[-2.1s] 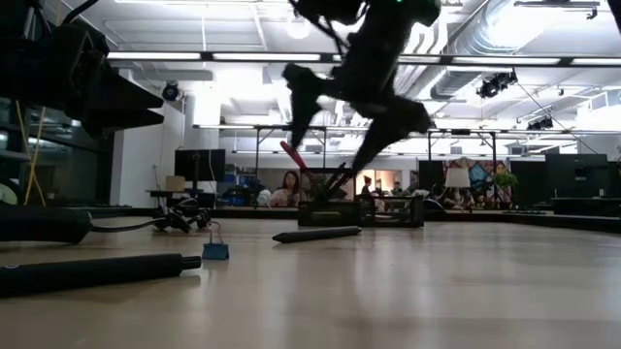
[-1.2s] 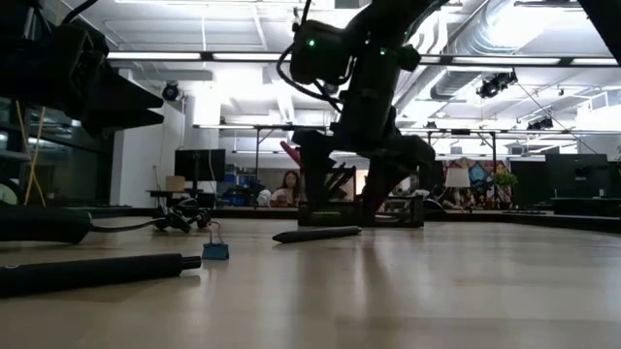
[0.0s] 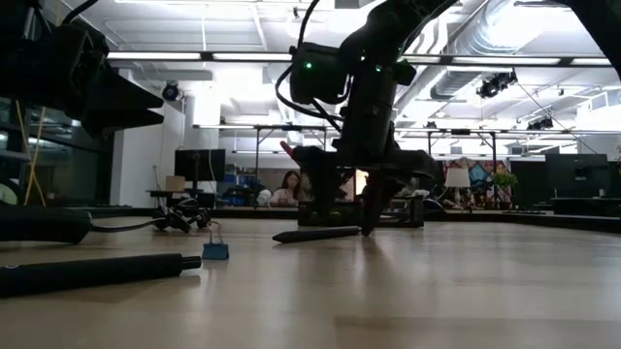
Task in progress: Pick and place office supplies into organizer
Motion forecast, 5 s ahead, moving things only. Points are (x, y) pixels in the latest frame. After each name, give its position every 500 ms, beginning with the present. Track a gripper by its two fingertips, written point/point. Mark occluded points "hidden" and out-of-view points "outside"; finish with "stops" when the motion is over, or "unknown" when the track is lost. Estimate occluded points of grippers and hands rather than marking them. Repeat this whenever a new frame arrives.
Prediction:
robot's right gripper: (324, 228)/(363, 238) (331, 230)/(358, 237) (343, 233)/(349, 235) (346, 232)/(346, 232) (343, 229)/(343, 229) (341, 226)/(341, 226) (336, 226)/(337, 226) (313, 218)/(313, 218) (322, 221)/(322, 222) (314, 208)/(314, 208) (308, 137)/(308, 137)

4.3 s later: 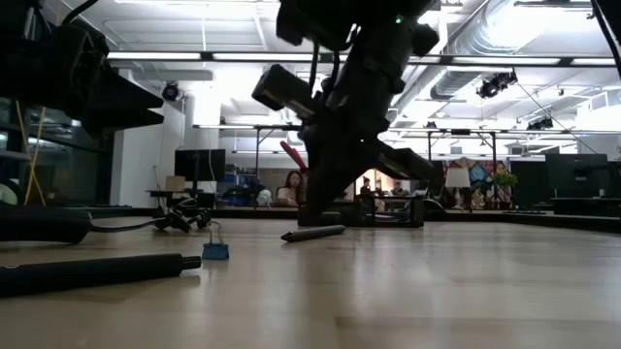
robot's right gripper: (309, 218)/(309, 218) (314, 162)/(314, 162) (306, 164)/(306, 164) (292, 175)/(292, 175) (294, 168)/(294, 169) (301, 166)/(301, 166) (305, 170)/(305, 170) (301, 178)/(301, 178) (329, 205)/(329, 205) (323, 177)/(323, 177) (309, 124)/(309, 124)

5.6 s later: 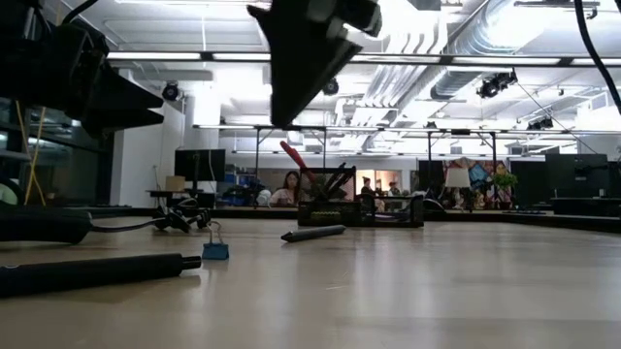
robot's left gripper: (163, 119)/(165, 106) (163, 119)/(165, 106) (163, 119)/(165, 106) (163, 119)/(165, 106) (163, 119)/(165, 106) (163, 119)/(165, 106) (163, 119)/(165, 106) (164, 116)/(165, 102) (167, 100)/(168, 81) (176, 83)/(178, 60) (222, 97)/(236, 83)
robot's right gripper: (283, 124)/(283, 124) (252, 128)/(252, 128) (318, 135)/(318, 135) (417, 160)/(417, 160) (386, 145)/(386, 145) (374, 150)/(374, 150) (402, 109)/(402, 109) (438, 85)/(438, 85) (450, 96)/(450, 96) (453, 123)/(453, 123) (455, 128)/(455, 128)

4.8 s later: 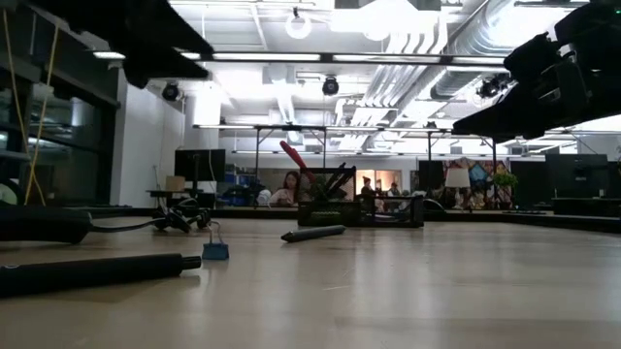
robot's left gripper: (212, 74)/(217, 54) (241, 122)/(262, 105) (279, 160)/(305, 144) (311, 171)/(342, 160) (312, 205)/(345, 201) (323, 202)/(355, 198) (323, 213)/(354, 211) (322, 224)/(353, 223) (330, 233)/(350, 234) (351, 236)/(353, 236) (359, 221)/(360, 221)
robot's right gripper: (455, 127)/(455, 127) (455, 129)/(455, 129) (459, 141)/(459, 141) (462, 152)/(462, 152) (467, 164)/(467, 164) (470, 172)/(470, 172) (470, 172)/(470, 172) stops

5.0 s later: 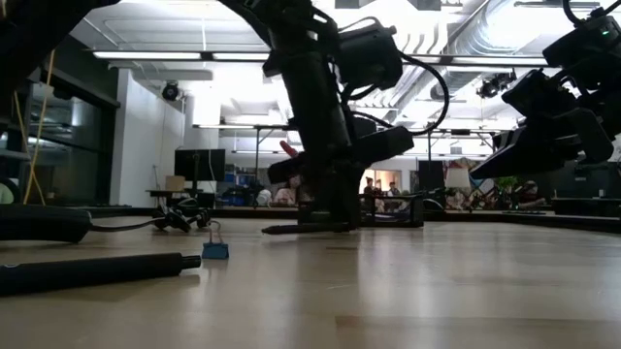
black stylus pen: (307, 228) (308, 203) (308, 178) (326, 142) (347, 102) (345, 102) (331, 97) (320, 95) (325, 120) (327, 138) (328, 155)
robot's left gripper: (359, 221)/(360, 221) (349, 213)/(349, 213) (352, 181)/(352, 181) (362, 88)/(362, 88) (374, 69)/(374, 69) (359, 81)/(359, 81) (358, 80)/(358, 80) (326, 63)/(326, 63) (330, 95)/(330, 95) (335, 113)/(335, 113) (333, 134)/(333, 134)

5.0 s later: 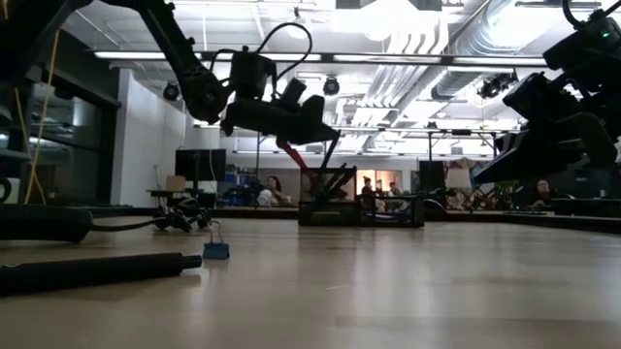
black stylus pen: (328, 155) (329, 159) (329, 166) (329, 180) stops
robot's left gripper: (333, 134)/(333, 134) (333, 141)/(333, 141) (332, 143)/(336, 141) (330, 142)/(338, 138) (329, 106)/(332, 95) (334, 124)/(336, 111) (291, 155)/(286, 144) (259, 150)/(246, 140) (250, 176)/(242, 172) (249, 178)/(238, 178) (250, 212)/(237, 218)

